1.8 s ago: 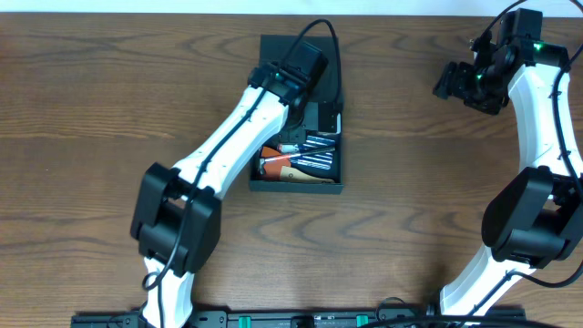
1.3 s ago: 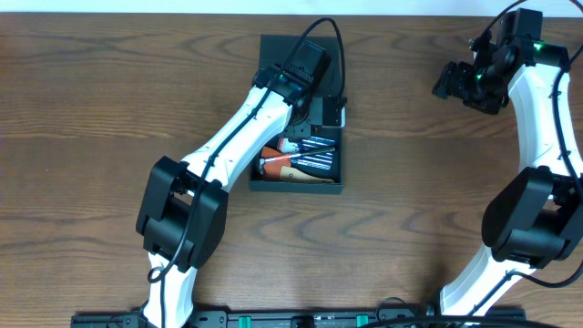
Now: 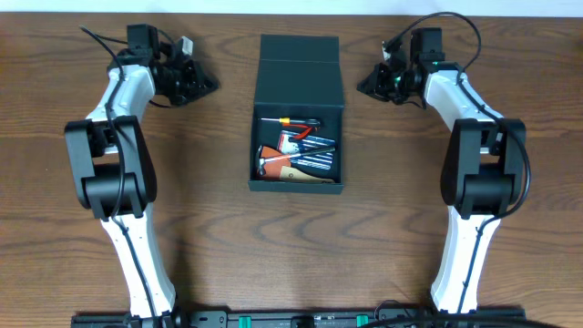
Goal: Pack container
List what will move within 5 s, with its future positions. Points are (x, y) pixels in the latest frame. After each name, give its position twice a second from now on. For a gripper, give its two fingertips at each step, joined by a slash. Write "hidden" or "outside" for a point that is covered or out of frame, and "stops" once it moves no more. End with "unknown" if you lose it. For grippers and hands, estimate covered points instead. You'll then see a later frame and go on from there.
dark green hinged box: (298, 115) (294, 111) (291, 108) (291, 108) (291, 107) (295, 105) (297, 99) (300, 98) (308, 126) (308, 142) (308, 142)
robot's left gripper: (217, 87)/(218, 87) (248, 81)/(249, 81) (238, 44)/(238, 44) (211, 79)/(211, 79) (243, 97)/(244, 96) (255, 72)/(255, 72) (260, 67)/(261, 66) (258, 67)/(259, 67) (247, 91)/(247, 91) (250, 101)/(250, 101) (278, 134)/(279, 134)
robot's right gripper: (357, 88)/(357, 88) (334, 86)/(334, 86) (327, 60)/(327, 60) (343, 72)/(343, 72) (337, 76)/(337, 76) (330, 74)/(330, 74) (329, 71)/(329, 71) (340, 45)/(340, 45) (352, 61)/(352, 61) (377, 52)/(377, 52) (357, 103)/(357, 103)

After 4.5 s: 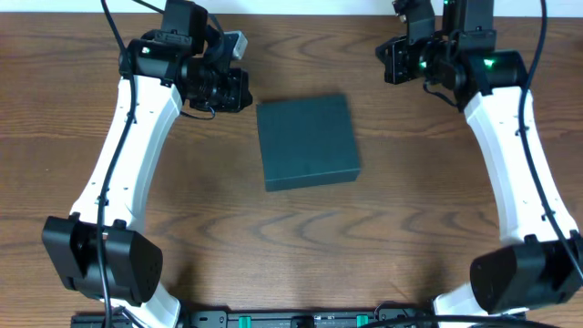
robot's left gripper: (250, 101)/(250, 101) (278, 134)/(279, 134) (274, 153)/(275, 154) (262, 160)/(263, 160) (133, 168)/(143, 169) (66, 266)/(97, 265) (64, 264)/(132, 264) stops
robot's right gripper: (377, 52)/(377, 52) (357, 103)/(357, 103) (339, 145)/(339, 145) (354, 139)/(354, 139) (464, 153)/(464, 153) (521, 289)/(553, 284) (500, 290)/(578, 282) (500, 291)/(578, 283) (492, 273)/(569, 266) (432, 162)/(490, 161) (416, 187)/(466, 185)

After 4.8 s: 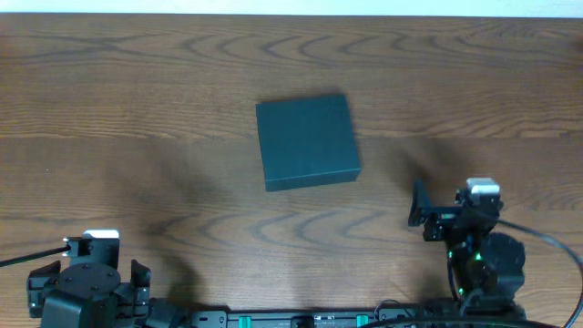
robot's left gripper: (63, 264)/(132, 264) (63, 264)/(132, 264) (63, 264)/(132, 264) (63, 264)/(132, 264) (63, 264)/(132, 264) (57, 236)/(128, 226) (103, 197)/(151, 178) (122, 207)/(166, 190) stops
robot's right gripper: (415, 182)/(466, 180) (420, 188)/(472, 188) (413, 194)/(461, 195) (408, 196)/(455, 195) stops

